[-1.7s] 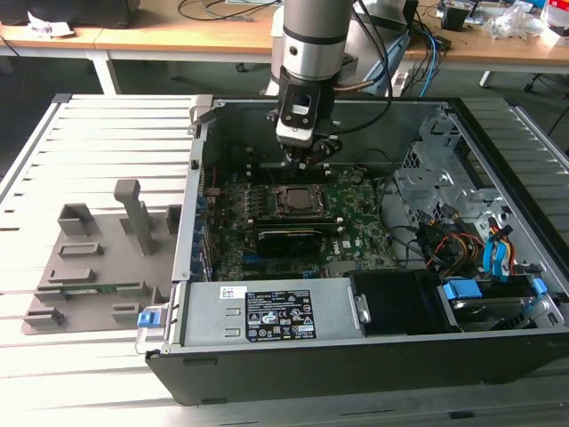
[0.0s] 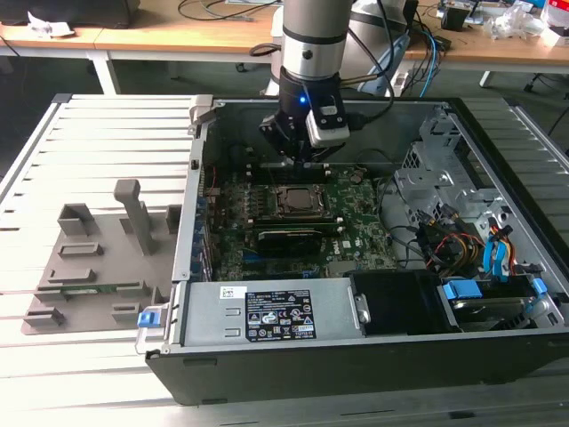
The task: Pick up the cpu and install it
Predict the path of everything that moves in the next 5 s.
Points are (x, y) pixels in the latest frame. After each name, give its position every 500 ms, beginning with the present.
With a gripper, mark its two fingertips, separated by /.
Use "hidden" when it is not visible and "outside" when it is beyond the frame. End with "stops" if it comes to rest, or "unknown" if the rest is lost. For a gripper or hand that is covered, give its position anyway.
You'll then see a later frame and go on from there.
thin metal CPU socket lever: (271, 177) (271, 177) (271, 177) (271, 177) (271, 177) (271, 177) (271, 177) (271, 177) (273, 176) (286, 177) (294, 177)
gripper: (298, 177)/(298, 177) (298, 177)/(298, 177) (298, 175)/(298, 175) (298, 175)/(298, 175) (291, 175)/(290, 175) (268, 175)/(267, 175) (255, 167)/(255, 167) (258, 164)/(257, 164) (264, 163)/(263, 163) (271, 164)/(271, 164) (275, 164)/(275, 164)

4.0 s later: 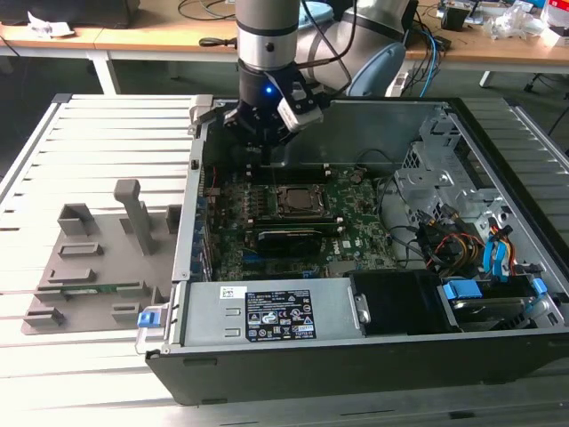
thin metal CPU socket lever: (273, 176) (286, 177) (294, 177) (294, 177) (294, 177) (295, 179) (295, 180) (295, 181) stops
gripper: (264, 163)/(263, 163) (271, 164)/(271, 164) (275, 164)/(275, 164) (281, 164)/(280, 164) (284, 165)/(284, 165) (293, 166)/(293, 166) (293, 172)/(293, 172) (293, 175)/(292, 175) (302, 180)/(302, 180) (305, 183)/(305, 183) (307, 186)/(306, 186)

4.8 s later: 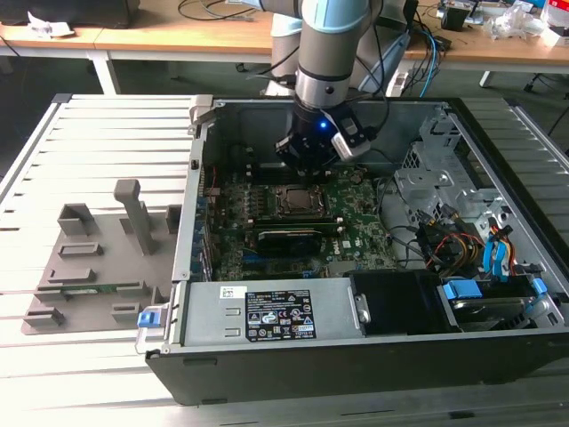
gripper: (306, 185)/(306, 185) (307, 183)/(307, 183) (307, 184)/(307, 184) (307, 191)/(306, 191) (309, 176)/(309, 176) (310, 170)/(310, 170) (310, 170)/(310, 170) (312, 180)/(312, 180) (310, 197)/(309, 197) (302, 206)/(301, 206) (299, 212)/(298, 212)

